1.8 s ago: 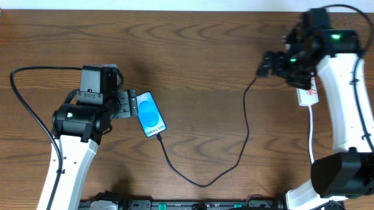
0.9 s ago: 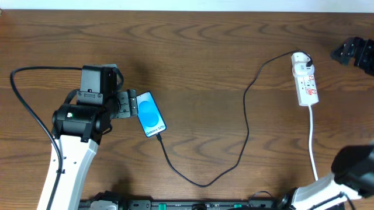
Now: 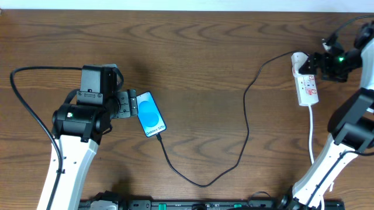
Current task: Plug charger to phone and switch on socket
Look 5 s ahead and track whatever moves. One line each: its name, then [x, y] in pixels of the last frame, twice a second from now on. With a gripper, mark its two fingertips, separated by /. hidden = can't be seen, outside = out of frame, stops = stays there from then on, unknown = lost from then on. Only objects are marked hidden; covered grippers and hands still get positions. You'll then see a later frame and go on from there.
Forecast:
robot's right gripper: [300, 71]/[321, 76] [294, 69]/[315, 71] [294, 67]/[315, 69] [290, 70]/[311, 74] [292, 74]/[313, 77] [293, 69]/[315, 73] [290, 73]/[312, 76] stops

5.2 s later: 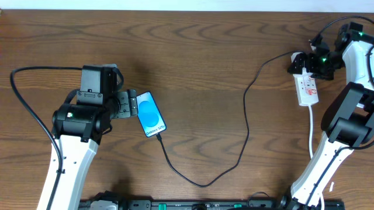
robot's left gripper: [103, 100]/[132, 99] [103, 100]/[132, 99] [103, 100]/[132, 99] [103, 100]/[132, 99] [103, 100]/[132, 99] [103, 100]/[132, 99] [103, 100]/[132, 99] [103, 100]/[132, 99] [100, 105]/[130, 104] [99, 95]/[128, 94] [95, 101]/[124, 100]
robot's right gripper: [288, 70]/[310, 75] [288, 70]/[310, 75] [288, 70]/[310, 75] [290, 63]/[314, 71] [321, 41]/[353, 49] [331, 26]/[372, 34] stops

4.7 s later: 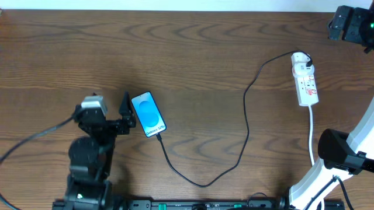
robot's left gripper: [96, 95]/[126, 93] [91, 106]/[121, 104] [89, 114]/[117, 111] [96, 121]/[123, 117] [102, 119]/[130, 120] stops
robot's right gripper: [330, 25]/[370, 34] [330, 25]/[370, 34] [330, 25]/[370, 34] [330, 25]/[370, 34] [330, 25]/[370, 34] [330, 25]/[370, 34] [330, 25]/[370, 34] [330, 25]/[370, 34] [330, 25]/[370, 34] [332, 22]/[373, 30] [334, 13]/outside

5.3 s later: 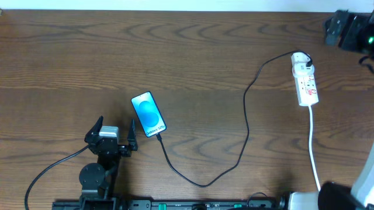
robot's right gripper: [325, 22]/[365, 28] [289, 49]/[323, 49] [271, 80]/[305, 77] [279, 103]/[311, 107] [274, 113]/[304, 117] [271, 119]/[304, 119] stops

